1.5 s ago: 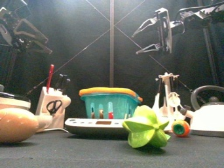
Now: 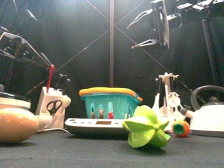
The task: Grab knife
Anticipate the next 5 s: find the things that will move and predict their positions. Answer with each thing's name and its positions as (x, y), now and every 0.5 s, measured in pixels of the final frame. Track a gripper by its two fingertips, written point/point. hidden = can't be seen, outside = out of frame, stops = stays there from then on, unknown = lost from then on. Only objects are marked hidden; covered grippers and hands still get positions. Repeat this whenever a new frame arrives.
red plastic knife: (48, 88) (49, 88) (50, 88) (50, 88) (50, 88) (50, 88) (47, 90) (52, 84) (56, 79) (58, 74) (63, 65)
white knife block with utensils: (52, 108) (52, 108) (53, 108) (54, 108) (54, 108) (54, 108) (43, 106) (44, 106) (44, 107) (45, 108) (46, 108)
robot's left gripper: (52, 63)/(44, 60) (51, 67)/(43, 65) (52, 67)/(46, 67) (52, 68)/(47, 67) (54, 66)/(45, 66) (57, 68)/(48, 68) (56, 69)/(52, 69) (62, 63)/(59, 63) (63, 55)/(62, 55) (62, 48)/(61, 48) (65, 39)/(64, 38)
robot's right gripper: (131, 26)/(135, 46) (130, 29)/(135, 48) (130, 30)/(135, 49) (130, 31)/(135, 50) (129, 32)/(135, 50) (129, 35)/(134, 53) (129, 35)/(134, 53) (129, 37)/(135, 55) stops

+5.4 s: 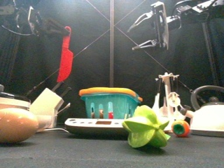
red plastic knife: (66, 57) (69, 52) (74, 55) (80, 62) (90, 70) (101, 72) (110, 73) (114, 74) (117, 74) (119, 74) (124, 71)
robot's left gripper: (67, 33)/(66, 31) (72, 29)/(72, 23) (79, 29)/(78, 23) (91, 31)/(89, 25) (103, 42)/(102, 36) (114, 40)/(114, 34) (120, 42)/(120, 36) (124, 42)/(125, 36) (125, 41)/(126, 35) (125, 41)/(126, 35) (117, 42)/(118, 31)
robot's right gripper: (131, 32)/(136, 50) (132, 23)/(136, 41) (141, 25)/(148, 43) (143, 20)/(148, 41) (138, 18)/(139, 38) (138, 22)/(136, 42) (134, 25)/(133, 43) (133, 27)/(133, 45) (132, 33)/(132, 42) (133, 37)/(133, 39) (138, 37)/(138, 38)

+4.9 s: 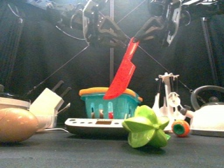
red plastic knife: (123, 72) (125, 69) (127, 66) (127, 63) (126, 62) (122, 64) (122, 68) (124, 73) (126, 71) (129, 68) (130, 69)
robot's left gripper: (119, 42)/(120, 32) (106, 47)/(107, 36) (106, 54)/(106, 44) (110, 75)/(112, 67) (109, 75)/(110, 73) (99, 64)/(100, 62) (98, 60)/(98, 57) (98, 61)/(98, 59) (99, 64)/(99, 62) (101, 61)/(101, 59) (101, 60)/(101, 58)
robot's right gripper: (137, 37)/(137, 38) (140, 35)/(140, 36) (141, 33)/(141, 34) (141, 30)/(141, 31) (143, 31)/(142, 32) (151, 37)/(151, 38) (161, 52)/(161, 53) (156, 69)/(156, 70) (148, 63)/(149, 69) (136, 56)/(137, 62) (143, 55)/(145, 65)

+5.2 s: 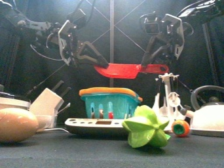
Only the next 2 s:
red plastic knife: (129, 70) (128, 70) (127, 68) (122, 64) (119, 64)
robot's left gripper: (101, 61)/(101, 59) (100, 61)/(100, 59) (97, 63)/(97, 61) (91, 62)/(90, 60) (88, 62)/(87, 60)
robot's right gripper: (144, 56)/(146, 68) (147, 62)/(149, 72) (148, 63)/(148, 65) (144, 58)/(144, 59) (141, 56)/(142, 58)

